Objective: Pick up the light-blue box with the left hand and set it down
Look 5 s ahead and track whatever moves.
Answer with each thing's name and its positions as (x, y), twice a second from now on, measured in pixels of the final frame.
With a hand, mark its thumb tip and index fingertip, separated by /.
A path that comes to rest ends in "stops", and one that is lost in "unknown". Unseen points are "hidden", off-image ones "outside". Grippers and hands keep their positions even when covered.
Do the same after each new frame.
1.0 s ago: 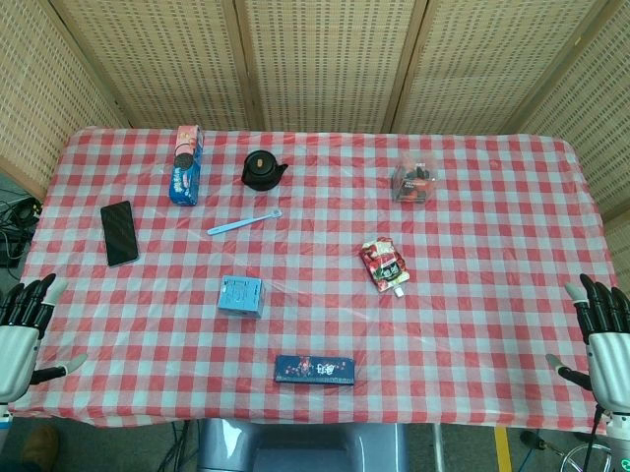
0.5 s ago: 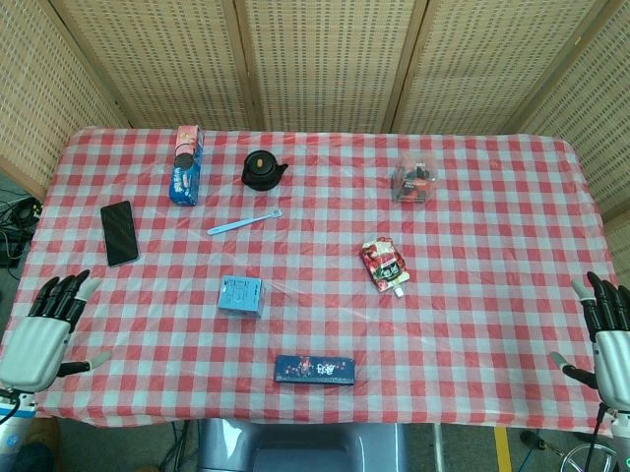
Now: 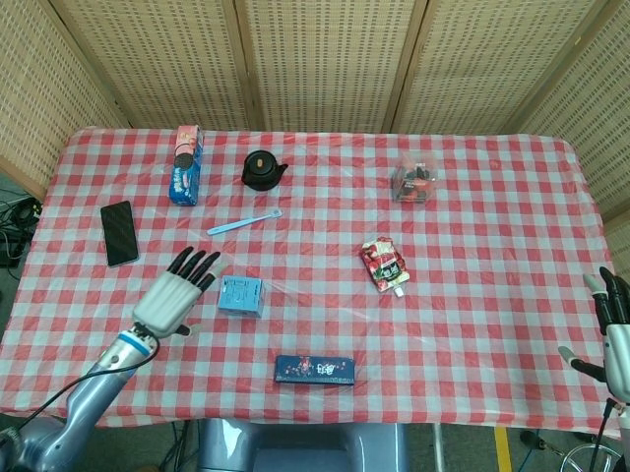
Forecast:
light-blue box: (241, 297) (241, 297) (241, 297) (251, 296) (280, 294) (276, 301) (261, 307) (253, 312) stops
left hand: (199, 327)/(227, 263) (243, 319)/(274, 266) (247, 315)/(275, 280) (257, 311)/(272, 279) (287, 305)/(286, 271) (278, 310)/(281, 271) (256, 319)/(269, 255) (234, 325)/(257, 258) (242, 333)/(274, 273) (251, 332)/(281, 281) (254, 331)/(278, 291)

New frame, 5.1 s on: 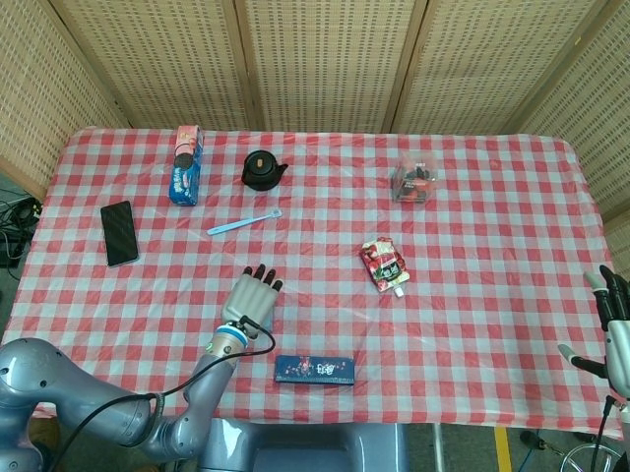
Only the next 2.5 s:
light-blue box: (253, 312) (261, 307) (291, 286) (282, 283) (277, 298) (271, 301)
left hand: (254, 331)/(278, 292) (261, 326)/(279, 292) (291, 305)/(293, 263) (277, 298)/(277, 259) (270, 310)/(269, 258) (259, 309)/(255, 236)

